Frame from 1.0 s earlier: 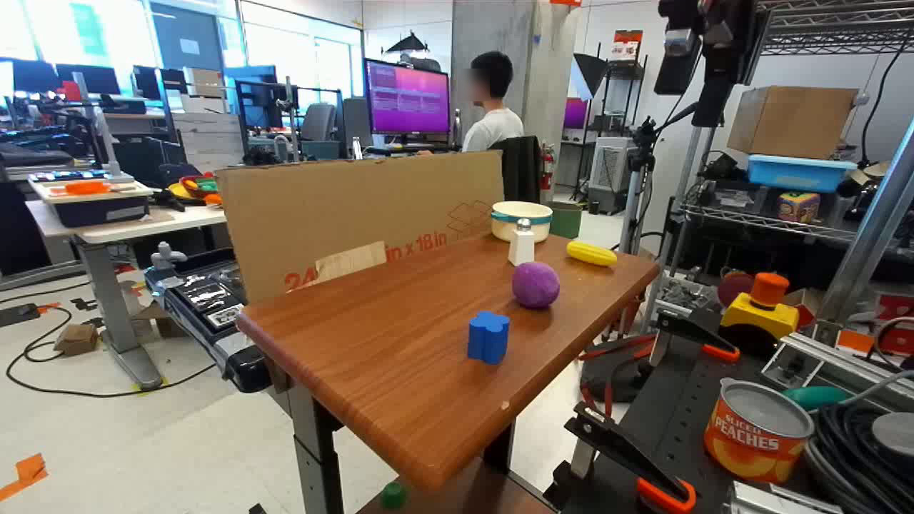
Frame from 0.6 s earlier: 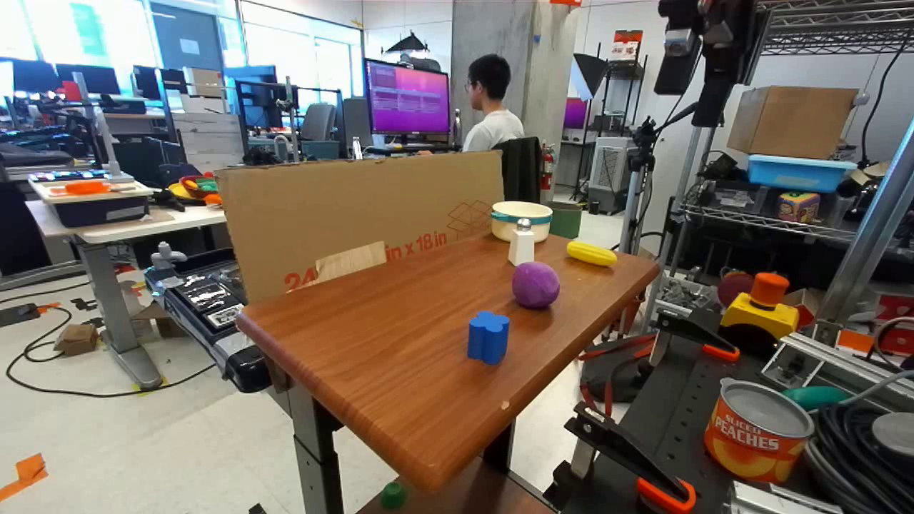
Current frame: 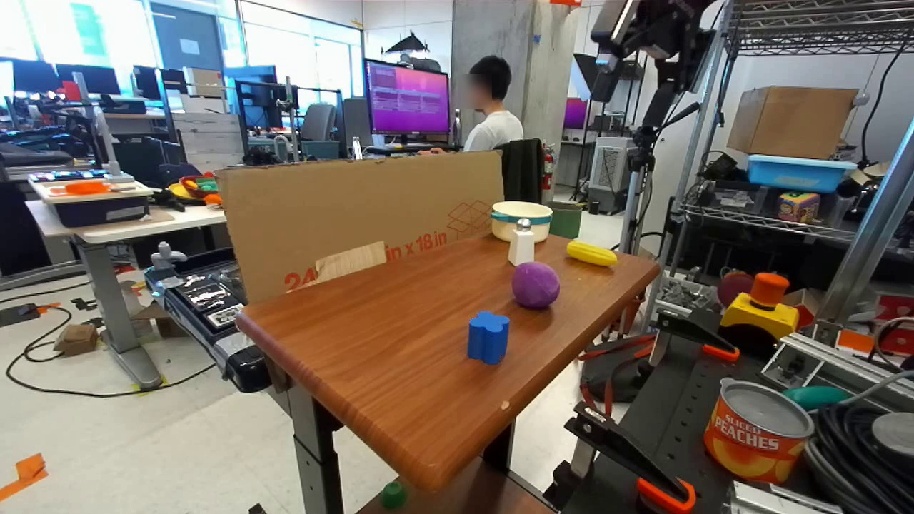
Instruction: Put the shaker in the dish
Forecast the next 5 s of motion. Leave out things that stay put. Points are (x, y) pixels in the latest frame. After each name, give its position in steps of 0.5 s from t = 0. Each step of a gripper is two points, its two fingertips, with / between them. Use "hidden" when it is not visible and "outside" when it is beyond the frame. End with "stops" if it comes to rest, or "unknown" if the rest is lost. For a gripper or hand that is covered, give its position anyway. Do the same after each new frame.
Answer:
white salt shaker: (521, 244) (521, 244) (521, 244) (521, 244) (521, 242) (519, 214) (520, 155) (528, 158) (522, 186) (517, 209) (515, 217)
gripper: (652, 125)/(605, 103) (582, 169)/(533, 160) (552, 193)/(504, 191) (544, 215)/(497, 218) (538, 243)/(508, 247) (529, 223)/(510, 226) (532, 150)/(513, 151) (539, 166)/(522, 165) (528, 190)/(512, 190) (526, 214)/(510, 215) (529, 217)/(506, 219)

